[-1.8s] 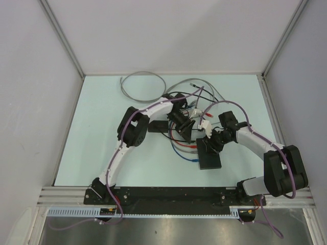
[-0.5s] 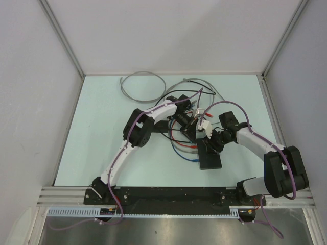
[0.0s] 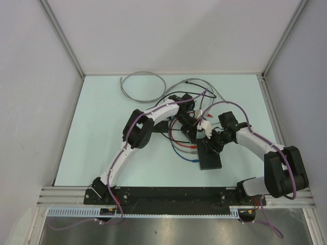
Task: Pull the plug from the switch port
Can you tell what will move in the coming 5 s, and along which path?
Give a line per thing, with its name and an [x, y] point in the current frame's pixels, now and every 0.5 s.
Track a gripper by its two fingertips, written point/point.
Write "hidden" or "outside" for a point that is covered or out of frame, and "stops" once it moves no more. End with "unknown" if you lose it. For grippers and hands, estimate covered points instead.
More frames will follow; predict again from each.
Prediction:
black network switch: [208, 154] [206, 154] [203, 154] [202, 155] [201, 155] [198, 154] [196, 154] [195, 154] [193, 156] [195, 155] [195, 155]
black ethernet cable: [176, 104] [176, 105] [175, 106] [174, 108] [172, 108] [170, 106] [170, 105] stops
red ethernet cable: [182, 128] [180, 130] [176, 133] [175, 134] [173, 135] [170, 134] [169, 133] stops
short grey ethernet cable: [177, 132] [175, 134] [171, 137] [170, 138] [169, 139] [167, 138] [165, 137] stops
blue ethernet cable: [177, 138] [175, 140] [172, 144] [171, 144] [169, 145] [166, 143] [164, 142] stops
black power adapter: [158, 126] [157, 127] [155, 127] [155, 127] [154, 127] [152, 125] [150, 124] stops
robot's left gripper: [194, 143]/[194, 143] [189, 145]/[189, 145] [185, 148]/[185, 148] [184, 148]/[184, 148] [184, 148]/[184, 148] [179, 145]/[179, 145] stops
robot's right gripper: [207, 153]/[208, 150] [206, 152]/[207, 149] [206, 152]/[207, 149] [205, 149]/[207, 145] [195, 144]/[197, 143] [192, 142]/[193, 141] [192, 150]/[203, 142] [189, 154]/[201, 147] [187, 156]/[200, 148] [179, 154]/[191, 144] [186, 158]/[195, 149]

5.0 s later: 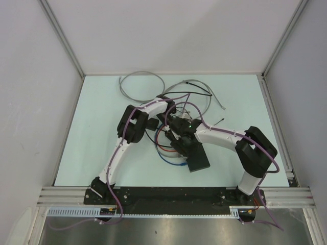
black network switch: [195, 155] [195, 155] [192, 154] [192, 154] [190, 153] stops
black ethernet cable: [169, 104] [168, 104] [167, 106] [166, 105] [163, 105] [162, 105] [162, 103] [163, 103] [162, 106] [162, 105] [162, 98]
red ethernet cable: [168, 133] [167, 133] [165, 134] [165, 135] [162, 135] [160, 136] [160, 136] [161, 136] [160, 137] stops
short grey ethernet cable: [164, 138] [164, 138] [162, 138] [161, 139] [158, 140] [157, 140] stops
blue ethernet cable: [163, 143] [163, 143] [161, 143] [161, 143] [158, 144] [157, 144] stops
robot's left gripper: [179, 146]/[179, 146] [179, 147]/[179, 147] [175, 146]/[175, 146] [174, 147]/[175, 147] [170, 146]/[171, 146] [162, 148]/[165, 148] [167, 146]/[170, 145] [171, 146]/[172, 146] [166, 151]/[167, 151] [161, 149]/[162, 149] [149, 127]/[149, 127]
robot's right gripper: [187, 158]/[195, 150] [187, 156]/[195, 150] [185, 155]/[192, 149] [185, 154]/[192, 149] [182, 153]/[189, 148] [181, 153]/[188, 147] [181, 153]/[188, 147] [181, 153]/[187, 147] [181, 153]/[188, 147] [180, 152]/[187, 146] [179, 145]/[185, 137]

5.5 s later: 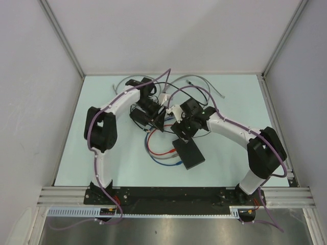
red ethernet cable: [158, 138] [158, 138] [158, 138] [158, 138] [158, 138] [158, 136] [157, 134] [150, 136] [108, 145] [105, 140] [116, 130]
robot's left gripper: [159, 128]/[164, 131] [170, 142]/[174, 143] [172, 147]/[175, 148] [175, 151]/[176, 150] [175, 150]/[175, 150] [175, 150]/[175, 150] [171, 148]/[171, 148] [159, 145]/[159, 145] [106, 154]/[106, 154] [96, 148]/[100, 149] [111, 115]/[120, 118]
robot's right gripper: [181, 141]/[188, 132] [187, 145]/[191, 141] [191, 154]/[194, 151] [190, 154]/[193, 151] stops

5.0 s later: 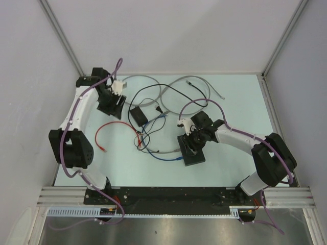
red ethernet cable: [117, 130] [117, 130] [117, 130] [117, 130] [117, 130] [117, 130] [117, 130] [117, 130] [112, 129] [109, 128] [109, 127]
short grey ethernet cable: [152, 136] [152, 136] [152, 136] [152, 137] [152, 137] [151, 138] [150, 139] [149, 140] [143, 142] [124, 134] [114, 129]
robot's left gripper: [111, 115]/[120, 118] [161, 117]/[165, 119] [169, 139]/[173, 140] [179, 152]/[182, 152] [181, 152]/[182, 152] [181, 152]/[181, 152] [182, 151]/[183, 152] [178, 153]/[179, 153] [165, 151]/[165, 152] [126, 142]/[126, 142] [113, 132]/[118, 135]
robot's right gripper: [188, 154]/[192, 150] [191, 151]/[196, 147] [194, 150]/[195, 149] [194, 151]/[195, 150] [193, 151]/[195, 150] [192, 151]/[193, 150] stops

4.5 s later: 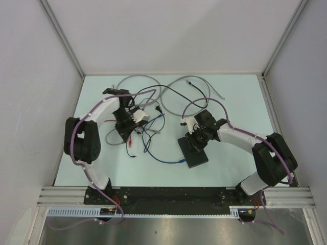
black network switch: [193, 151] [193, 151] [193, 151] [193, 151] [193, 150] [193, 142] [193, 140] stops
short grey ethernet cable: [125, 134] [115, 129] stops
robot's left gripper: [126, 142]/[126, 142] [113, 132]/[118, 135] [149, 119]/[152, 120] [163, 145]/[165, 145] [161, 144]/[164, 144] [163, 142]/[166, 143] [171, 137]/[175, 137] [179, 147]/[182, 148] [184, 148]/[186, 149] stops
robot's right gripper: [191, 152]/[193, 150] [190, 152]/[192, 151] [192, 151]/[195, 148] [202, 179]/[198, 161] [200, 166]/[198, 155] [197, 152]/[202, 141] [199, 142]/[199, 142] [198, 148]/[198, 148] [197, 148]/[197, 148] stops

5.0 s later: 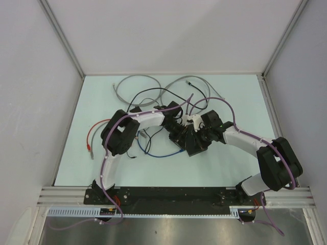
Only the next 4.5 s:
red ethernet cable: [109, 127] [109, 127] [108, 127] [108, 127] [104, 124] [100, 112] stops
short grey ethernet cable: [114, 129] [114, 129] [114, 129] [113, 129] [109, 129] [105, 129] stops
blue ethernet cable: [149, 142] [149, 142] [150, 144] [147, 144] [131, 135] [104, 138] [97, 141] stops
robot's left gripper: [185, 150]/[185, 150] [185, 150]/[185, 150] [185, 153]/[185, 153] [176, 149]/[176, 149] [142, 124]/[142, 124] [117, 138]/[119, 141] [132, 116]/[145, 125] [103, 72]/[123, 74] [96, 75]/[116, 76] unknown
robot's right gripper: [195, 147]/[195, 147] [195, 147]/[195, 147] [195, 148]/[195, 148] [195, 148]/[195, 148] [205, 137]/[205, 137] [208, 134]/[210, 134] [212, 131]/[225, 127] [228, 69]/[248, 70] [224, 83]/[243, 84] unknown

